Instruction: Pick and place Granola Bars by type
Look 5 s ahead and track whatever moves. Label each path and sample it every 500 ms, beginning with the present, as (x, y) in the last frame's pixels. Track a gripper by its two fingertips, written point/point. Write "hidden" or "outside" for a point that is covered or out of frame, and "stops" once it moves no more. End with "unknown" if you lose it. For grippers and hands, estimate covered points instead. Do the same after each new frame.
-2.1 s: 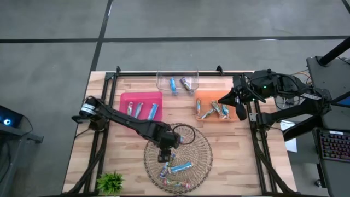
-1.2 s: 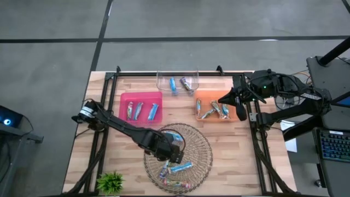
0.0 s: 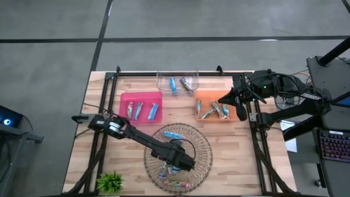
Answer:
purple-wrapped granola bar: (167, 166) (167, 166) (167, 166) (167, 167) (166, 167) (166, 167) (164, 167) (163, 161) (162, 139) (160, 117) (161, 98)
robot's left gripper: (167, 158)/(174, 161) (165, 156)/(172, 159) (166, 157)/(173, 160) (165, 158)/(171, 161) (168, 159)/(171, 161) (169, 160)/(171, 161) (172, 160)/(174, 161) (168, 152)/(170, 153) (164, 121)/(166, 122) (162, 107)/(164, 108) (167, 88)/(169, 89)

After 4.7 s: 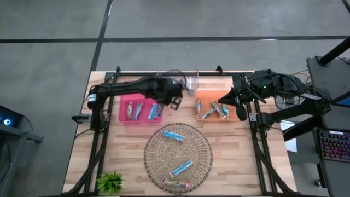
purple-wrapped granola bar: (160, 108) (162, 91) (164, 81) (177, 72) (174, 76) (170, 79) (166, 83) stops
robot's left gripper: (164, 99)/(166, 100) (167, 83)/(169, 84) (168, 72)/(169, 73) (177, 62)/(178, 62) (175, 65)/(177, 65) (171, 70)/(173, 70) (166, 75)/(167, 75) stops
robot's right gripper: (218, 102)/(218, 102) (218, 100)/(218, 100) (218, 94)/(218, 94) stops

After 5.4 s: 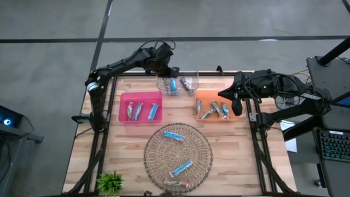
robot's left gripper: (170, 77)/(170, 77) (173, 84)/(173, 84) (175, 107)/(175, 107) (175, 124)/(175, 124) (174, 127)/(174, 127) (172, 128)/(172, 128) (172, 126)/(172, 126) (168, 120)/(168, 120) (162, 116)/(162, 116) (158, 114)/(158, 114) (158, 114)/(158, 114)
robot's right gripper: (218, 94)/(218, 94) (218, 94)/(218, 94) (218, 94)/(218, 94) (218, 94)/(218, 94) (218, 94)/(218, 94) (218, 95)/(218, 95) (210, 111)/(210, 111) (205, 137)/(205, 137) (195, 155)/(195, 155) (190, 160)/(190, 160) (190, 162)/(189, 159)

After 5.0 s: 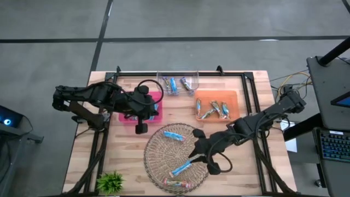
robot's right gripper: (190, 162)/(189, 159) (190, 167)/(186, 157) (193, 167)/(189, 158) (193, 168)/(188, 159) (192, 168)/(188, 160) stops

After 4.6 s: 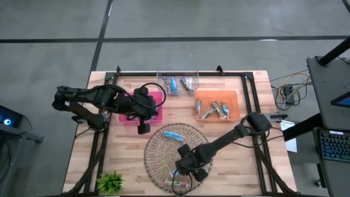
blue-wrapped granola bar: (181, 169) (181, 169) (181, 167) (182, 166) (182, 158) (179, 142) (182, 119) (192, 108) (202, 105) (205, 105) (205, 106)
robot's right gripper: (190, 170)/(185, 162) (190, 170)/(186, 162) (190, 167)/(188, 164) (190, 166)/(189, 164) (190, 165)/(189, 163) (188, 153)/(188, 150) (189, 126)/(189, 123) (200, 114)/(201, 113) (209, 111)/(210, 109) stops

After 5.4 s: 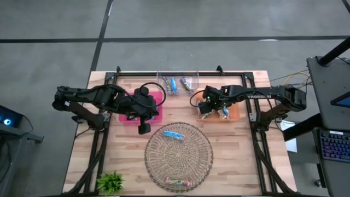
robot's left gripper: (158, 114)/(158, 114) (158, 114)/(158, 114) (158, 114)/(158, 114) (158, 114)/(158, 114) (159, 116)/(159, 119) (164, 116)/(163, 125) (169, 122)/(167, 131) (174, 125)/(171, 132) (172, 126)/(171, 133) (167, 130)/(166, 136) (167, 131)/(166, 137)
robot's right gripper: (206, 110)/(211, 108) (208, 109)/(208, 109) (206, 114)/(206, 114) (205, 123)/(205, 123) stops

